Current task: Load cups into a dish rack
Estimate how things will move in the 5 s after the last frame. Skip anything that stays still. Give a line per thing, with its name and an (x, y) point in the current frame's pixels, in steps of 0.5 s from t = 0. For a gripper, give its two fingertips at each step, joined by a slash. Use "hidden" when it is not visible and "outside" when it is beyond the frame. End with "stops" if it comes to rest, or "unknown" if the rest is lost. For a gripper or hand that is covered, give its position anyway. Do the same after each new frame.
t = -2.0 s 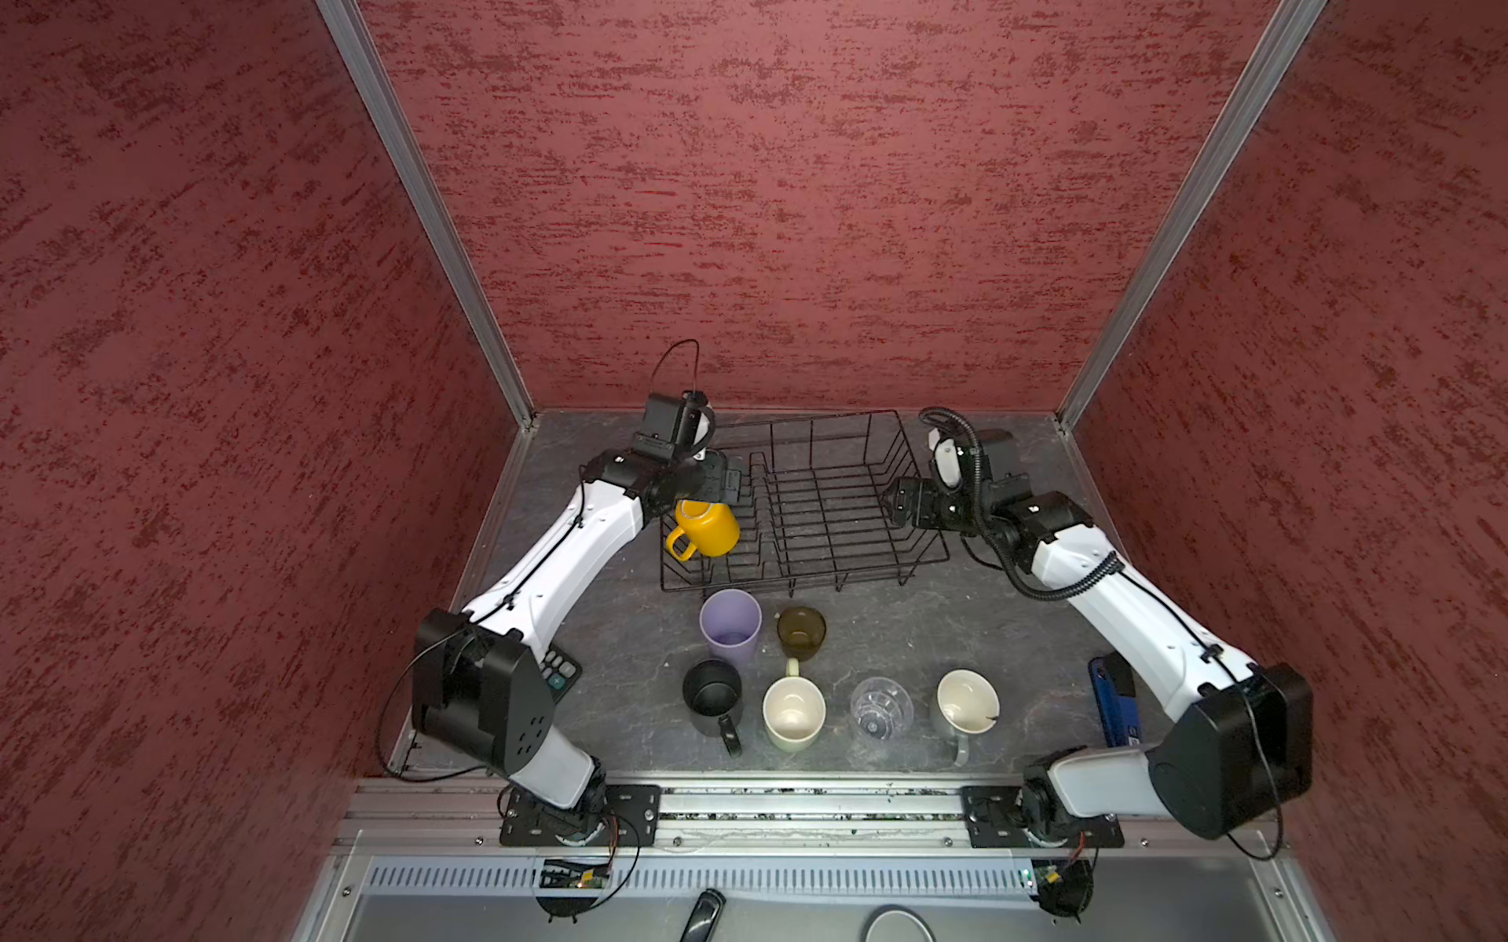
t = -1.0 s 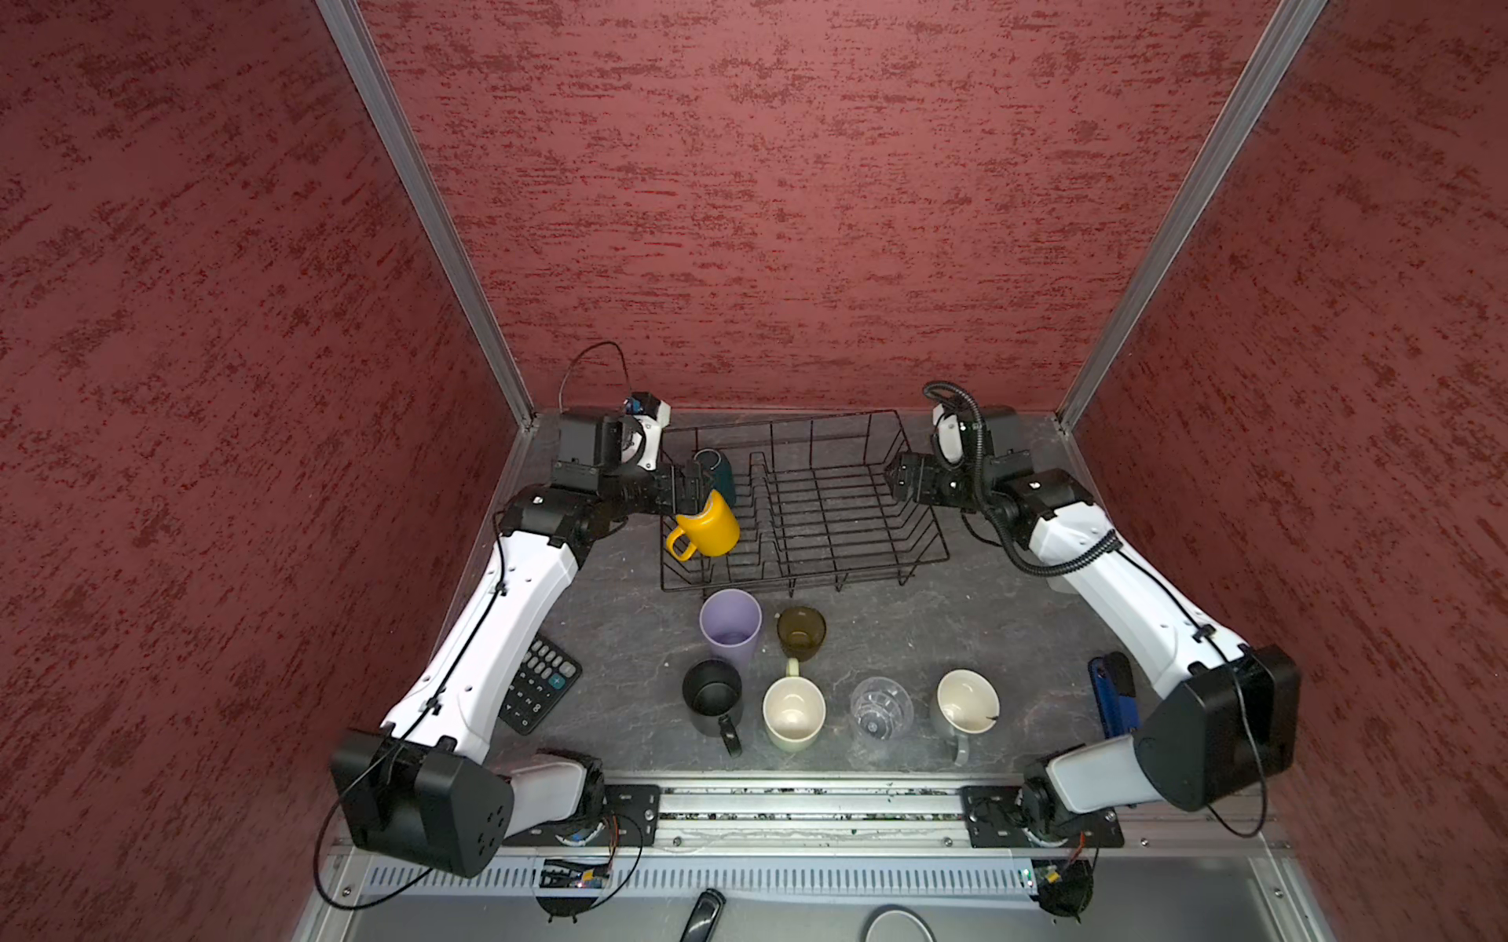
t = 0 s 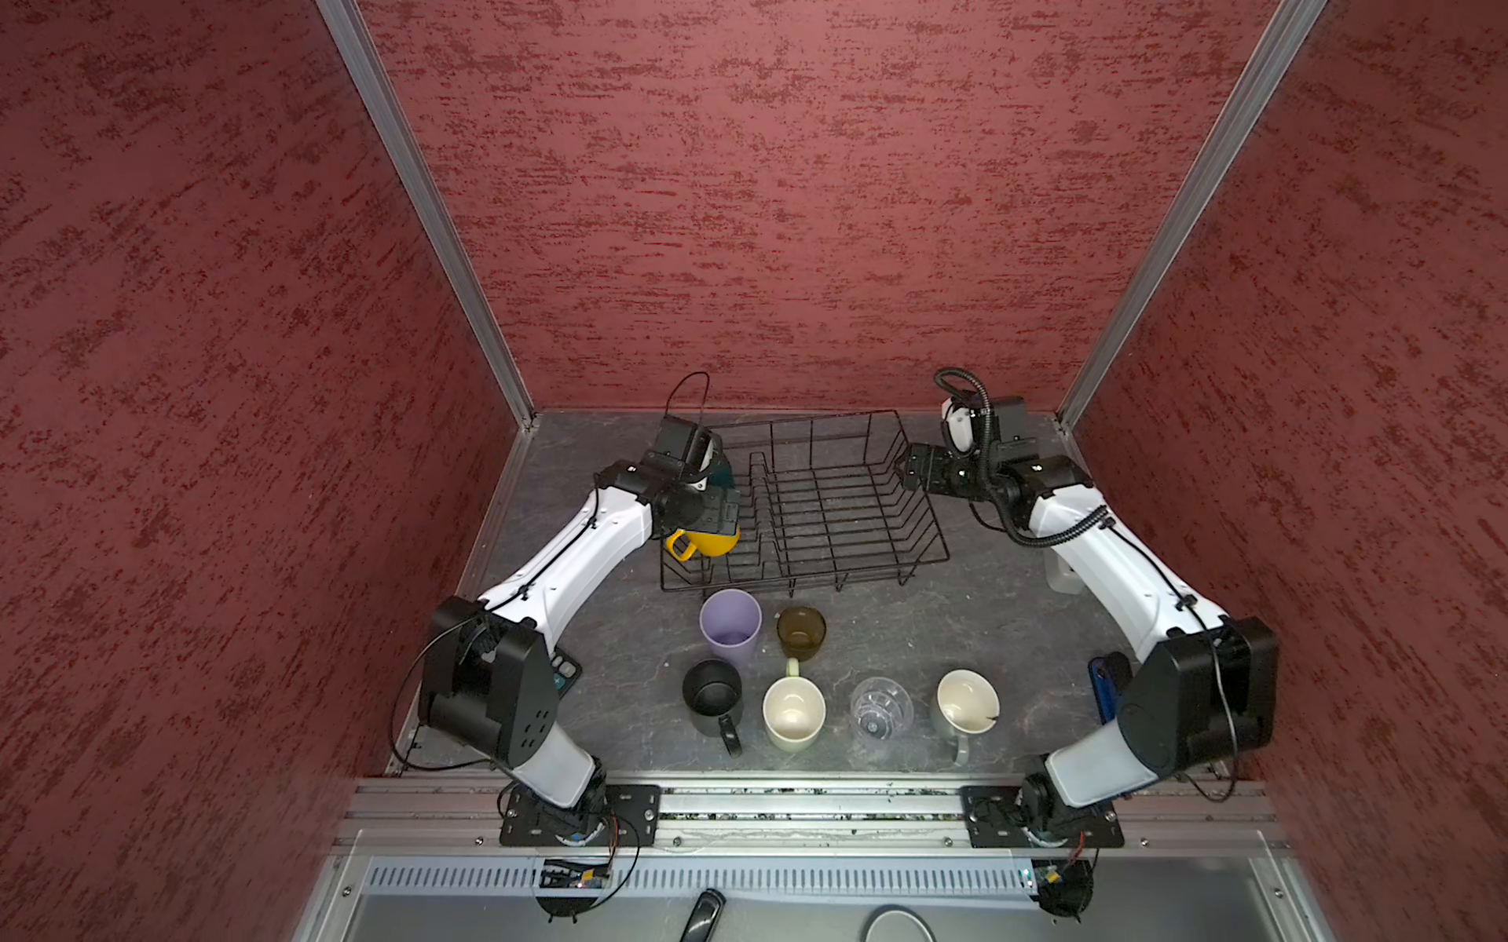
robot's left gripper: (675, 508)/(732, 515) (677, 505)/(731, 506) (681, 517)/(729, 517) (684, 517)/(732, 518) (687, 517)/(736, 522) (689, 521)/(738, 528) (693, 524)/(742, 532) (696, 536)/(743, 544) (691, 530)/(746, 541) (679, 483)/(735, 486) (629, 438)/(686, 434)
robot's right gripper: (898, 465)/(949, 472) (900, 464)/(952, 473) (903, 468)/(953, 477) (903, 468)/(954, 478) (905, 467)/(956, 476) (904, 468)/(955, 478) (904, 468)/(955, 478) (903, 469)/(954, 479) (903, 478)/(954, 487) (909, 507)/(952, 512) (854, 581)/(891, 581)

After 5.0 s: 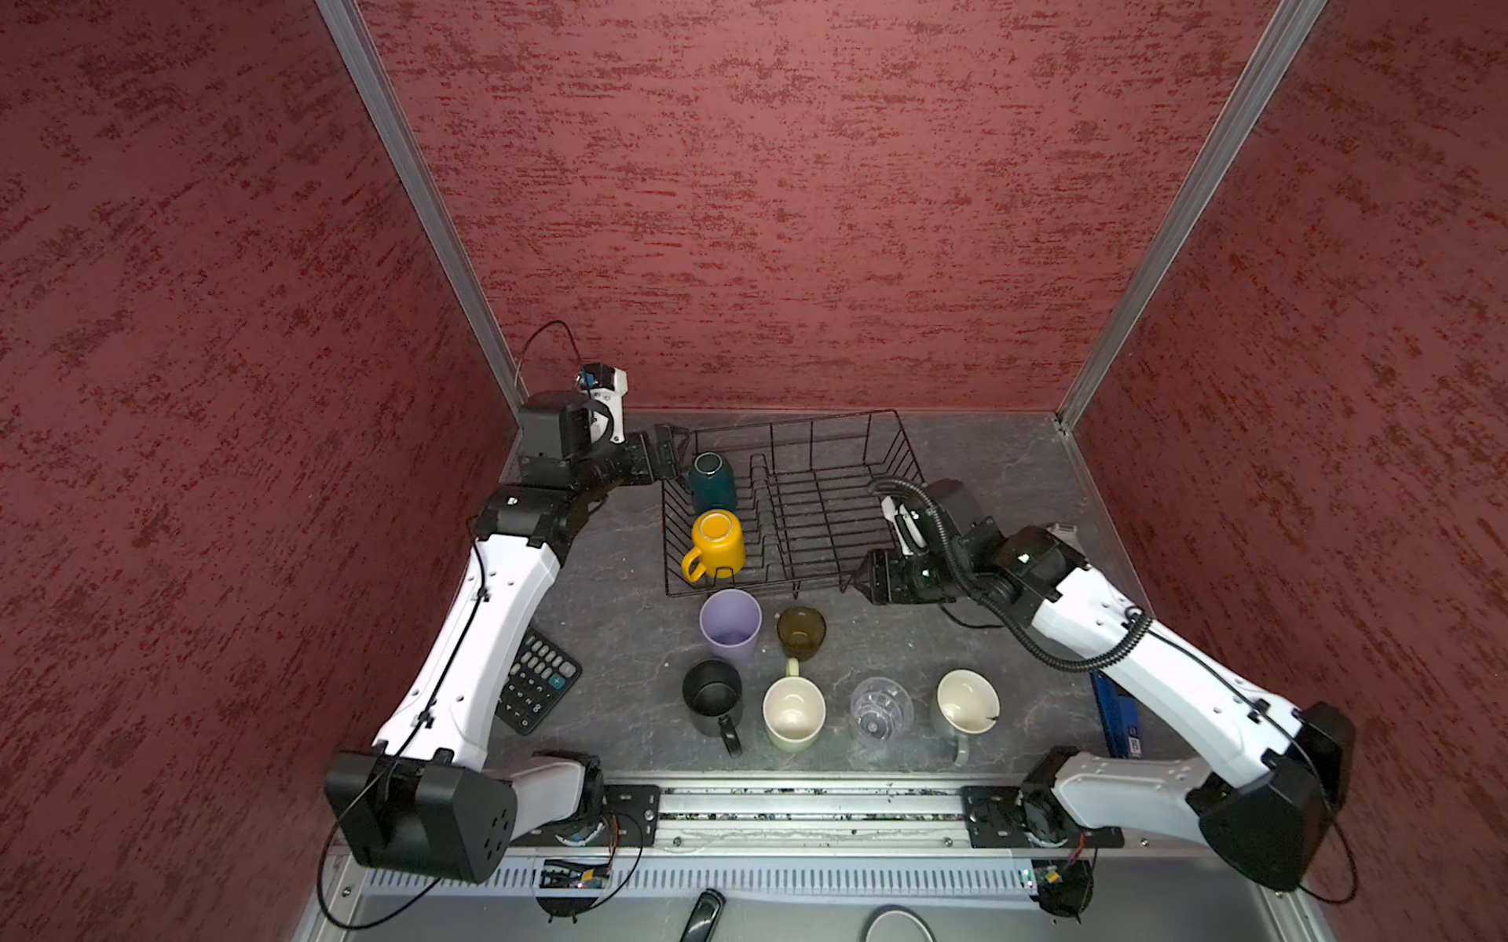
amber glass cup: (801, 631) (801, 631) (801, 631) (794, 626) (786, 617) (791, 593) (807, 540) (822, 487) (804, 462) (792, 455) (793, 455)
robot's left gripper: (629, 438)/(686, 434) (601, 440)/(656, 429) (592, 443)/(644, 428) (592, 439)/(642, 424) (589, 439)/(639, 424) (586, 439)/(636, 422) (590, 433)/(639, 419) (689, 432)/(729, 469) (741, 436)/(764, 494) (761, 427)/(779, 488) (777, 425)/(792, 484)
robot's right gripper: (854, 581)/(891, 581) (826, 623)/(857, 623) (812, 638)/(835, 637) (809, 624)/(819, 624) (802, 608)/(804, 608) (821, 599)/(824, 599) (857, 581)/(859, 580) (850, 488)/(851, 488) (830, 458)/(831, 458) stops

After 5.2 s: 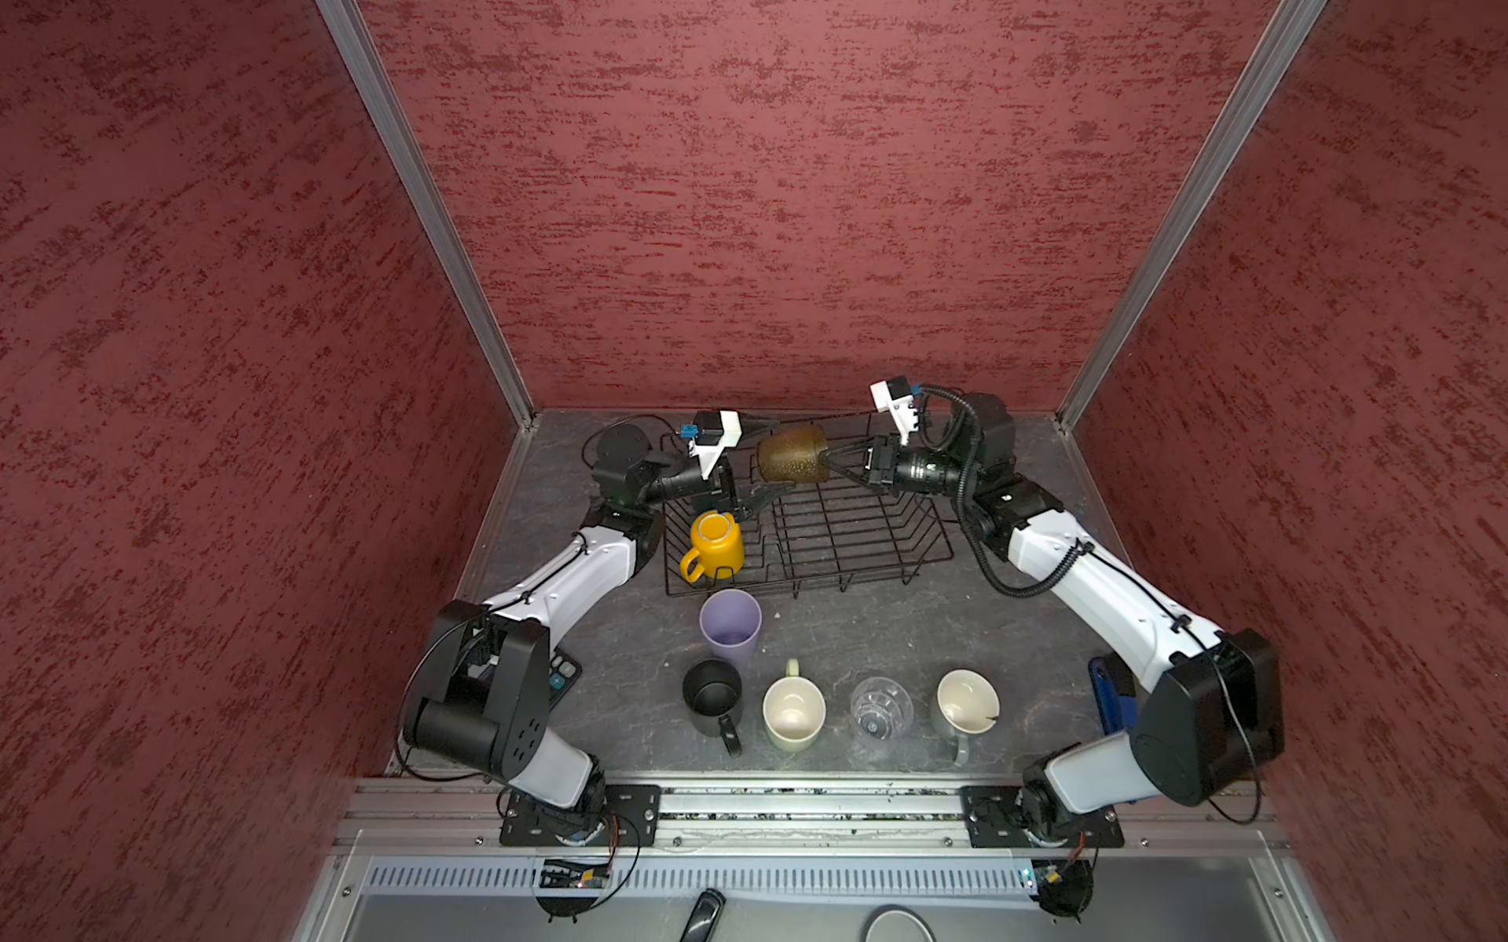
amber glass cup: (794, 455) (792, 455) (790, 455) (789, 452) (787, 452) (784, 455) (781, 455) (775, 448) (760, 392) (762, 407) (768, 440)
robot's left gripper: (779, 424)/(794, 483) (785, 426)/(797, 485) (789, 426)/(799, 484) (792, 431)/(800, 480) (792, 425)/(802, 483) (804, 429)/(810, 487) (805, 434)/(810, 484) (794, 425)/(804, 474) (757, 370)/(784, 396) (751, 411)/(785, 417) (749, 440)/(787, 449)
robot's right gripper: (820, 457)/(820, 458) (819, 458)/(819, 459) (818, 458)/(818, 459) (817, 456)/(818, 457) (817, 459)/(817, 459) (809, 463)/(810, 463) (809, 463)/(809, 464) (818, 456)/(826, 468) (874, 415)/(926, 424) (884, 425)/(940, 429) (886, 457)/(941, 460)

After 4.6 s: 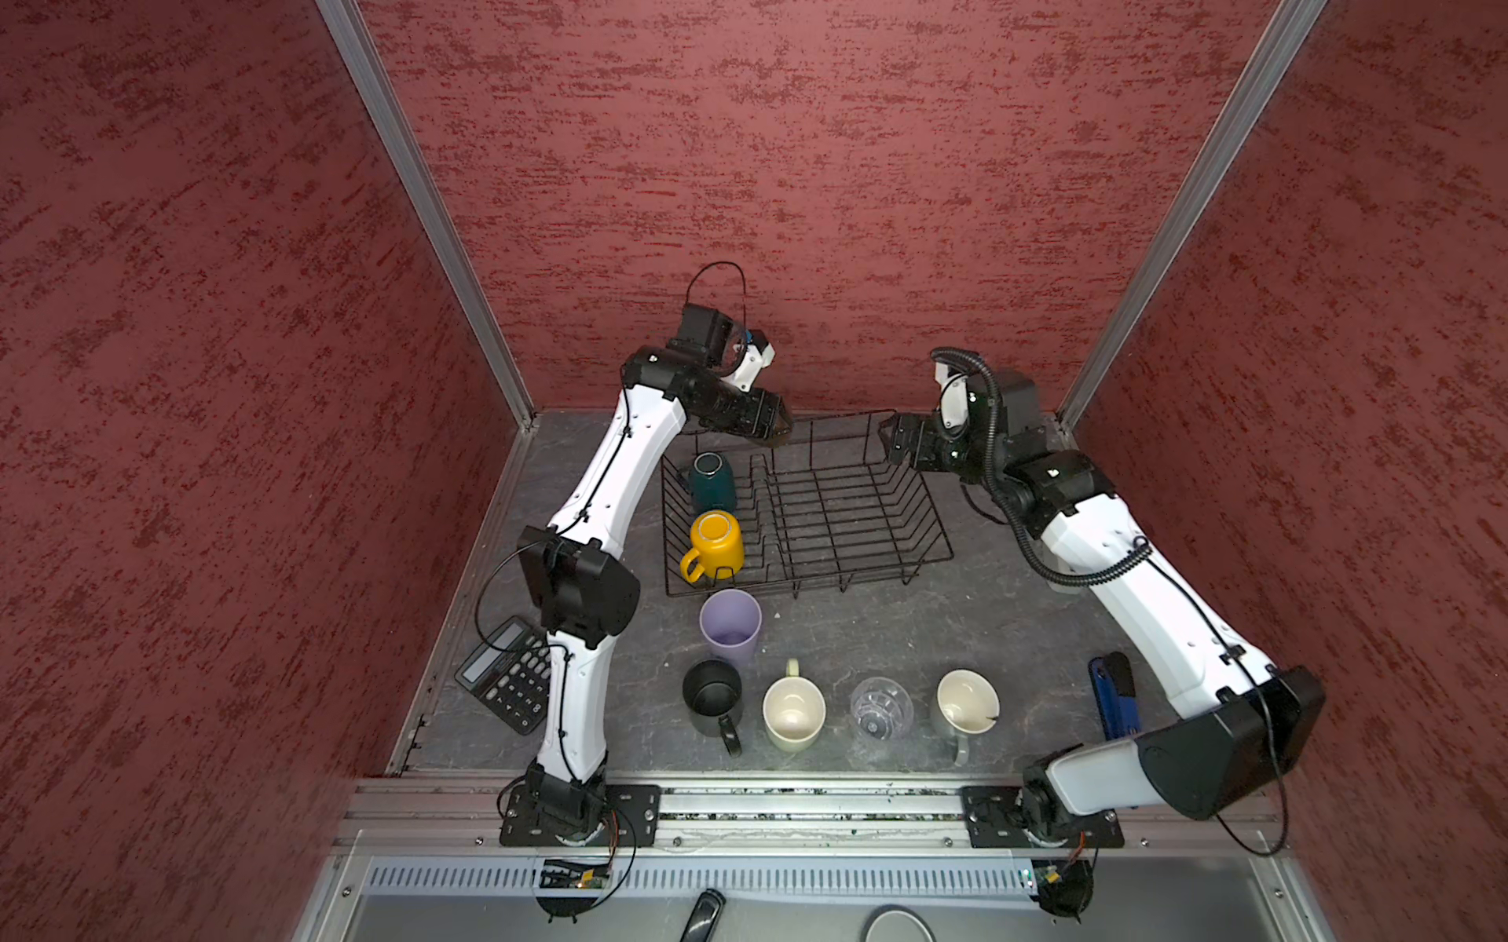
amber glass cup: (763, 414) (768, 443) (768, 457) (768, 472) (763, 480) (759, 481) (761, 489) stops
robot's left gripper: (753, 421)/(788, 427) (748, 441)/(786, 450) (751, 462)/(788, 472) (751, 471)/(787, 482) (745, 483)/(781, 493) (744, 483)/(780, 492) (742, 483)/(785, 494) (740, 460)/(791, 473) (688, 390)/(751, 400) (666, 388)/(726, 390) (647, 386)/(705, 386)
robot's right gripper: (884, 427)/(940, 431) (886, 461)/(941, 465) (885, 473)/(938, 478) (881, 476)/(934, 482) (881, 477)/(933, 484) (881, 477)/(933, 484) (881, 477)/(932, 484) (884, 483)/(935, 488) (900, 508)/(946, 514) (905, 594)/(946, 595) (887, 658)/(918, 649)

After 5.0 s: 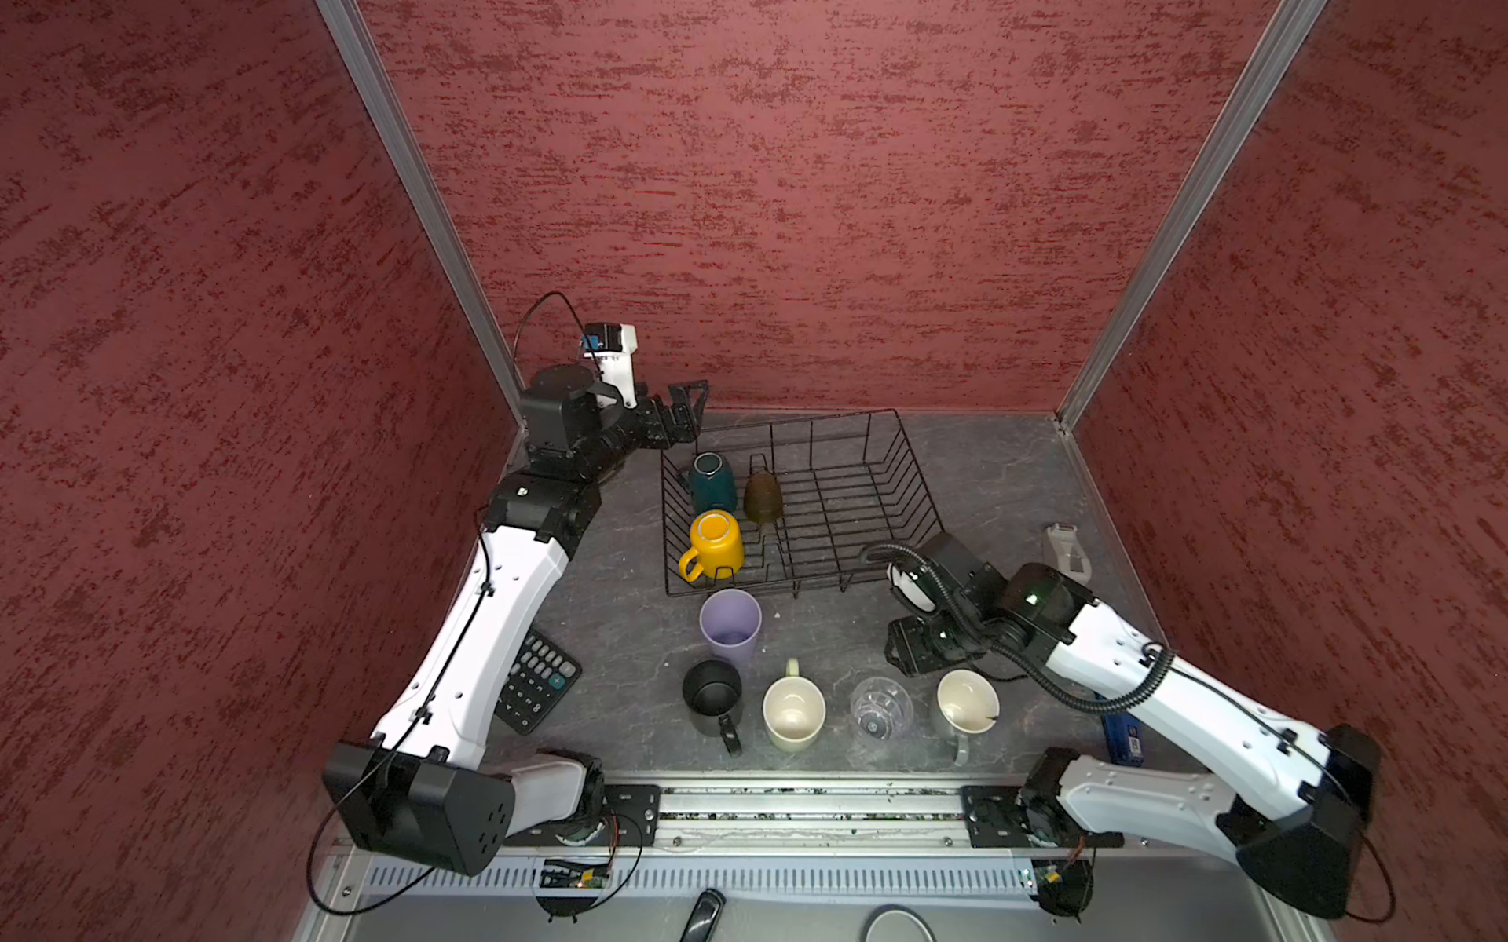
clear glass cup: (879, 711) (879, 711) (879, 711) (871, 696) (871, 683) (856, 617) (837, 540) (820, 464) (809, 467) (799, 470) (792, 473)
robot's left gripper: (647, 386)/(705, 386) (635, 387)/(691, 385) (624, 384)/(678, 380) (619, 386)/(673, 382) (615, 389)/(670, 384) (617, 394)/(669, 389) (667, 405)/(715, 431) (735, 429)/(767, 487) (756, 427)/(777, 492) (787, 435)/(800, 503) (798, 436)/(806, 505)
robot's right gripper: (887, 658)/(918, 649) (886, 689)/(913, 677) (878, 692)/(899, 681) (882, 689)/(894, 682) (892, 676)/(895, 675) (879, 619)/(882, 618) (866, 520)/(869, 520) (843, 466)/(845, 467) (828, 472)/(829, 473) (819, 472)/(819, 472) (810, 480)/(811, 481)

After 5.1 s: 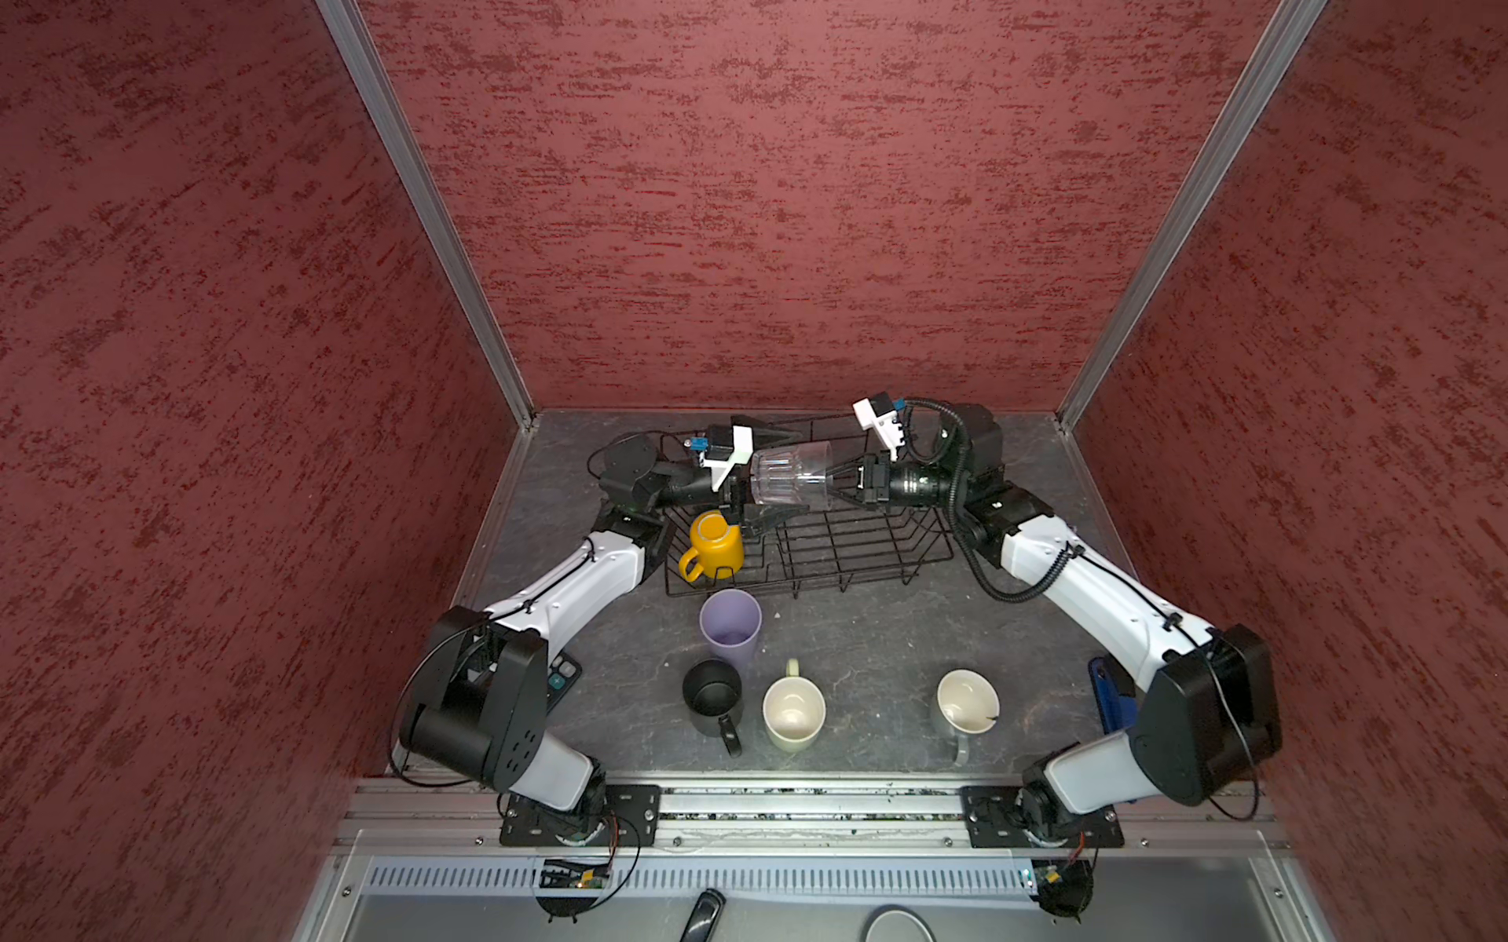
clear glass cup: (792, 473) (792, 475) (792, 476) (792, 476) (792, 476) (789, 470) (780, 439) (770, 448) (771, 490) (774, 513) (773, 522)
robot's left gripper: (801, 437)/(808, 506) (804, 442)/(808, 510) (805, 445)/(808, 510) (806, 447)/(808, 510) (807, 448)/(808, 507) (803, 443)/(808, 499) (783, 415)/(801, 462) (758, 431)/(793, 447) (758, 494)/(799, 507) (752, 511)/(794, 528) (751, 520)/(791, 536)
robot's right gripper: (810, 480)/(810, 480) (808, 480)/(808, 481) (806, 480)/(806, 481) (805, 482)/(805, 483) (805, 481)/(805, 482) (804, 482)/(807, 487) (868, 430)/(905, 444) (892, 431)/(942, 442) (892, 450)/(942, 460) (893, 459)/(944, 469) (895, 468)/(946, 479)

